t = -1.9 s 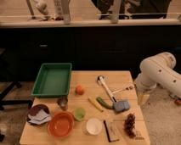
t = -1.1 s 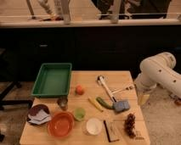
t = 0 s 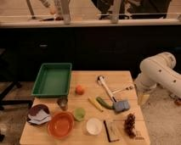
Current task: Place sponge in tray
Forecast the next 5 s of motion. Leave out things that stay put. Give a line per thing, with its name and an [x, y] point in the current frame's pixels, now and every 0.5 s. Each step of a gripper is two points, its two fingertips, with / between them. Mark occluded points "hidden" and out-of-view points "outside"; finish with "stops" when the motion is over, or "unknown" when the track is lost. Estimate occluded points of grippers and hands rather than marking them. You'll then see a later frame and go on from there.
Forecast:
robot's right gripper: [140, 104]/[134, 84] [140, 104]/[134, 84] [140, 104]/[134, 84] [139, 107]/[132, 87] [137, 108]/[128, 89] [134, 109]/[124, 91] [131, 110]/[121, 92] [131, 110]/[121, 92] [130, 111]/[121, 94] [130, 112]/[121, 95] [129, 112]/[121, 95]

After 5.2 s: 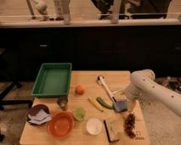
blue-grey sponge: [121, 106] [121, 106] [121, 106] [121, 106] [118, 103] [111, 100] [103, 96] [97, 93] [93, 92] [93, 92] [88, 89]
robot's right gripper: [128, 112]/[120, 95] [127, 112]/[119, 96] [128, 113]/[120, 98] [125, 109]/[121, 102] [124, 104]/[123, 103] [118, 101]/[118, 100] [106, 95]/[106, 94] [99, 91]/[98, 91] [97, 91]/[96, 90] [97, 91]/[96, 90] [91, 87]/[90, 87]

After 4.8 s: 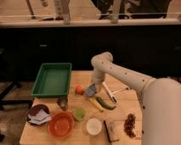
blue-grey sponge: [91, 90] [83, 87] [78, 84] [71, 84] [67, 84] [65, 84] [56, 81] [58, 84] [57, 86] stops
robot's right gripper: [94, 89]/[94, 89] [86, 85]/[86, 84] [81, 82]/[80, 81] [74, 81]/[73, 81] [70, 82]/[69, 81] [68, 81]/[67, 81] [59, 79]/[58, 78] [60, 82]/[59, 81] [60, 85]/[59, 84] [61, 86]/[57, 85] [65, 87]/[52, 83]

